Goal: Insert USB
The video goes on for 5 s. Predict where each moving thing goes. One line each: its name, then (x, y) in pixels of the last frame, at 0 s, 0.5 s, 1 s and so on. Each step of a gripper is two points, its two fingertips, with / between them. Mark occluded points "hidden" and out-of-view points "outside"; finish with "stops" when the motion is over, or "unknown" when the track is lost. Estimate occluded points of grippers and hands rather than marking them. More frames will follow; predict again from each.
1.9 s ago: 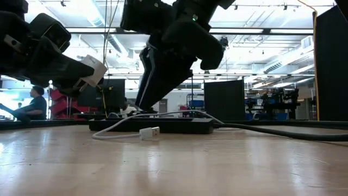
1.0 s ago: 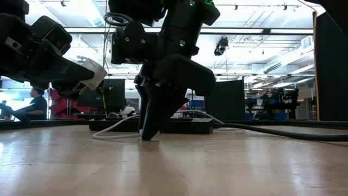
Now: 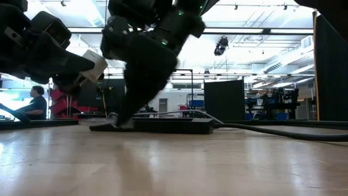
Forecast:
white USB wall charger: (93, 66) (84, 38) (101, 31) (118, 23) (130, 23) (143, 22) (135, 22) (132, 15) (131, 10) (133, 8) (133, 6)
white USB cable: (150, 114) (150, 114) (158, 94) (166, 75) (162, 78) (159, 80) (160, 77) (160, 76) (160, 75) stops
robot's left gripper: (102, 74)/(96, 67) (96, 46)/(87, 36) (104, 42)/(99, 33) (128, 30)/(127, 22) (138, 25)/(137, 16) (154, 31)/(153, 24) (146, 30)/(145, 23) (142, 17)/(139, 9) (142, 15)/(139, 7) (142, 12)/(139, 3) (144, 7)/outside
robot's right gripper: (117, 123)/(117, 123) (112, 111)/(112, 111) (141, 24)/(141, 24) outside outside outside outside stops

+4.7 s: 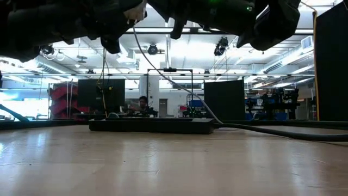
white USB wall charger: (134, 7) (132, 5) (130, 4) (125, 3) (124, 7) (124, 10) (125, 13) (125, 15) (125, 19) (125, 16) (124, 12)
white USB cable: (160, 73) (160, 71) (160, 70) (159, 70) (156, 74) (155, 77) (153, 79) (153, 81) (153, 83) (159, 76) (156, 76)
robot's left gripper: (145, 9)/outside (144, 5)/outside outside outside (134, 8)/outside (135, 13)/(130, 3) (135, 18)/(130, 7) (135, 20)/(130, 10) (135, 24)/(131, 14) (135, 21)/(130, 11) (135, 16)/(130, 5)
robot's right gripper: outside outside outside outside outside outside/(129, 7) outside/(131, 4) outside outside (128, 2)/(128, 2) outside

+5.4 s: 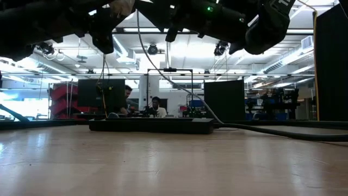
white USB wall charger: (122, 5) (124, 8) (126, 10) (124, 7) (124, 10) (125, 11) (125, 11) (125, 14) (125, 18) (126, 31) (127, 43)
white USB cable: (160, 73) (159, 75) (159, 77) (160, 74) (157, 75) (155, 76) (155, 77) (153, 78) (155, 81) (159, 91) (164, 100)
robot's left gripper: (133, 5)/outside (135, 11)/(131, 0) (135, 13)/(131, 3) (135, 13)/(131, 3) (135, 11)/(131, 1) (135, 14)/(131, 4) (135, 13)/(130, 3) (135, 14)/(131, 4) (135, 15)/(131, 5) (137, 26)/(130, 12) (131, 42)/(124, 25)
robot's right gripper: outside/(133, 2) outside/(128, 2) outside/(123, 13) outside/(116, 10) outside/(116, 2) outside/(114, 2) outside/(115, 9) (112, 2)/(114, 14) (112, 14)/(115, 26) (113, 19)/(116, 28) (118, 32)/(121, 39)

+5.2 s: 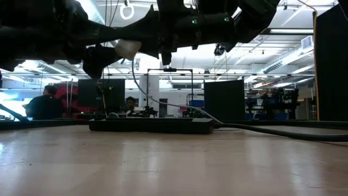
white USB wall charger: (128, 48) (143, 68) (160, 89) (176, 96) (188, 88) (191, 89) (188, 97) (187, 103) (188, 105) (190, 108) (184, 109)
white USB cable: (166, 104) (179, 110) (201, 115) (216, 121) (225, 122) (229, 123) stops
robot's left gripper: (129, 50)/(122, 35) (124, 62)/(116, 46) (124, 64)/(117, 49) (123, 78)/(121, 67) (124, 87)/(124, 78) (125, 88)/(126, 78) (127, 86)/(128, 76) (127, 87)/(128, 77) (126, 88)/(128, 78) stops
robot's right gripper: (119, 39)/(122, 45) (133, 60)/(136, 64) (150, 84)/(153, 88) (163, 94)/(166, 97) (180, 84)/(183, 88) (181, 75)/(183, 80) (169, 86)/(172, 89) (175, 98)/(178, 100) (177, 104)/(181, 105) (183, 113)/(186, 113) (173, 124)/(176, 124)

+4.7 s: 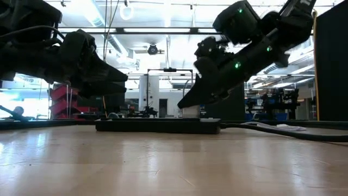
white USB wall charger: (191, 109) (179, 109) stops
black power strip: (158, 125) (146, 126) stops
robot's left gripper: (126, 89)/(128, 79) (126, 89)/(128, 79) (126, 91)/(127, 81) (129, 80)/(127, 68) (122, 49)/(121, 46) (115, 39)/(115, 39) (108, 58)/(108, 58) (108, 51)/(108, 51) (107, 53)/(107, 53) (115, 60)/(115, 60) (130, 80)/(129, 79)
robot's right gripper: (185, 121)/(188, 120) (170, 119)/(173, 120) (166, 111)/(173, 114) (194, 79)/(198, 84) (223, 63)/(224, 63) (255, 46)/(255, 47) (261, 40)/(261, 40) (260, 39)/(260, 40) (255, 53)/(255, 53) (245, 64)/(245, 64) (224, 76)/(223, 79)

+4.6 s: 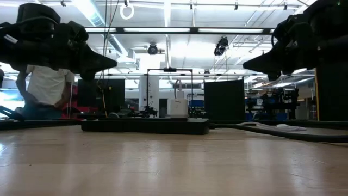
robot's left gripper: (117, 63)/(117, 63) (134, 84)/(133, 82) (152, 99)/(150, 96) (151, 125)/(150, 125) (151, 124)/(150, 125) (151, 124)/(151, 124) (152, 124)/(151, 124) stops
robot's right gripper: (243, 65)/(243, 65) (216, 77)/(215, 81) (186, 98)/(186, 103) (182, 102)/(183, 108) (180, 111)/(183, 114) (180, 109)/(181, 111) (178, 105)/(179, 106) (178, 104)/(180, 104) (178, 103)/(180, 103) (179, 103)/(180, 103) (173, 101)/(178, 107)

